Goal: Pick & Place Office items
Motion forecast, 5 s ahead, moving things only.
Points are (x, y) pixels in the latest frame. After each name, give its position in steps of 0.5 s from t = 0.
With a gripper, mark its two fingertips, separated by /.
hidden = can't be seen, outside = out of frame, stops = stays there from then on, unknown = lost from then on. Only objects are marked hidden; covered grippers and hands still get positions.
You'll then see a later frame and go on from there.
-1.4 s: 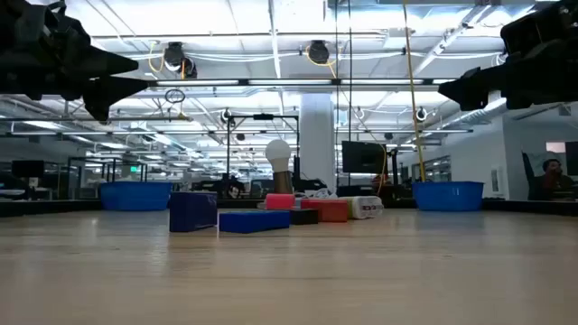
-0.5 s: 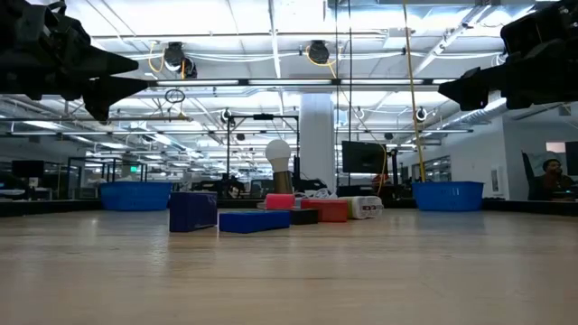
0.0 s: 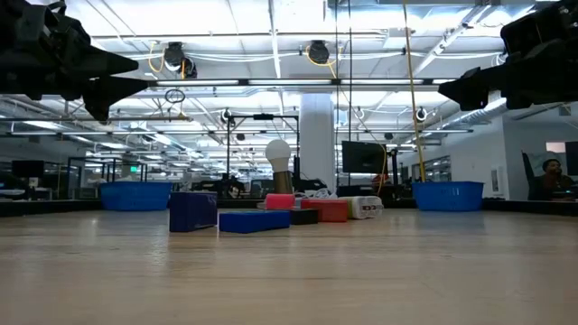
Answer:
robot's right gripper: (475, 106)/(440, 115) (475, 106)/(440, 115) (475, 106)/(440, 115) (475, 106)/(440, 115) (475, 106)/(440, 115) (475, 106)/(440, 115) (475, 106)/(440, 115) (475, 106)/(440, 115) (475, 106)/(440, 115) (475, 106)/(440, 115) (471, 84)/(437, 97)

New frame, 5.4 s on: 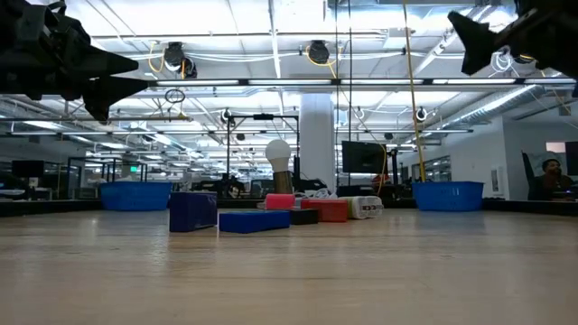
purple and white charger: (370, 207) (370, 207) (385, 206) (400, 206) (415, 206) (450, 208) (481, 209) (491, 209) (491, 206) (490, 203) (479, 184)
robot's right gripper: (480, 1)/(442, 38) (444, 27)/(425, 65) (372, 137)/(385, 152) (348, 190)/(371, 190) (371, 206)/(393, 203) (407, 187)/(406, 183) (456, 194)/(436, 188) (504, 197)/(472, 194) (508, 209)/(477, 205) (505, 211)/(481, 207) (494, 193)/(472, 191)

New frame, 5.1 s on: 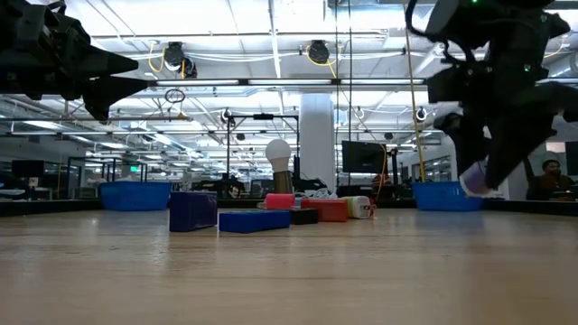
purple and white charger: (477, 180) (443, 135) (426, 131) (441, 135) hidden hidden hidden hidden hidden hidden hidden
robot's right gripper: (485, 182)/(464, 181) (437, 134)/(434, 134) (416, 132)/(423, 130) (430, 137)/(444, 134) (431, 157)/(445, 155) (432, 183)/(445, 180) (431, 186)/(447, 182) (418, 181)/(434, 178) (356, 152)/(367, 159) (331, 171)/(339, 171) (335, 178)/(354, 177)

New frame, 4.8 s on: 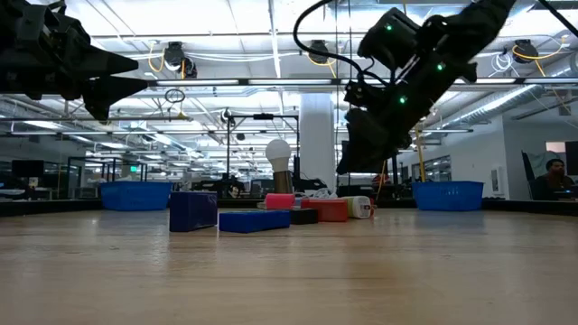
small red box: (359, 207) (362, 207) (365, 206) (368, 206) (360, 173) (384, 136) (431, 154) (446, 164) (453, 170) (454, 176) (451, 180)
robot's right gripper: (340, 170)/(356, 170) (340, 202)/(362, 200) (339, 210)/(361, 208) (342, 211)/(362, 211) (333, 183)/(348, 189) (360, 129)/(374, 132) (418, 158)/(433, 155) (435, 169)/(452, 165) (435, 169)/(453, 167) (435, 177)/(453, 173) (433, 180)/(450, 177)

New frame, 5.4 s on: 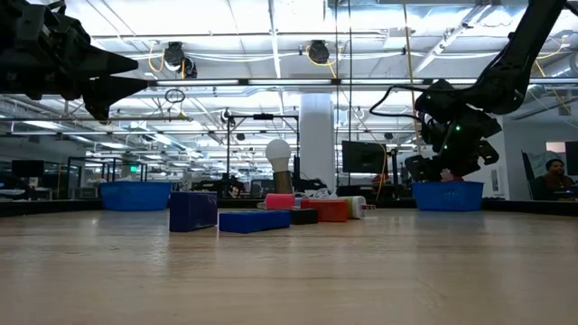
green and white charger: (350, 208) (350, 208) (350, 208) (350, 208) (350, 208) (350, 208) (350, 208) (350, 208) (348, 208) (360, 166) (413, 157)
robot's right gripper: (430, 183)/(447, 179) (428, 184)/(446, 180) (425, 181)/(446, 174) (377, 133)/(392, 144) (345, 83)/(347, 104) (365, 160)/(376, 165) (355, 189)/(367, 190) (351, 215)/(363, 212) (345, 209)/(351, 207) (348, 167)/(355, 169) (422, 157)/(432, 157)

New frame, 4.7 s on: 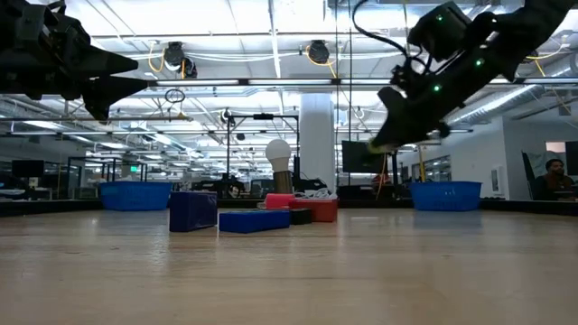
green and white charger: (381, 145) (437, 166) (440, 173) (408, 155) (374, 114) (365, 87) (371, 88) (364, 98) (351, 108) (343, 113) (366, 128)
robot's right gripper: (376, 144)/(385, 147) (432, 168)/(442, 168) (436, 176)/(446, 176) (397, 155)/(405, 160) (364, 113)/(365, 123) (358, 72)/(349, 88) (375, 90)/(363, 104) (369, 92)/(357, 102) (355, 111)/(349, 116) (336, 108)/(337, 111) (358, 136)/(364, 139)

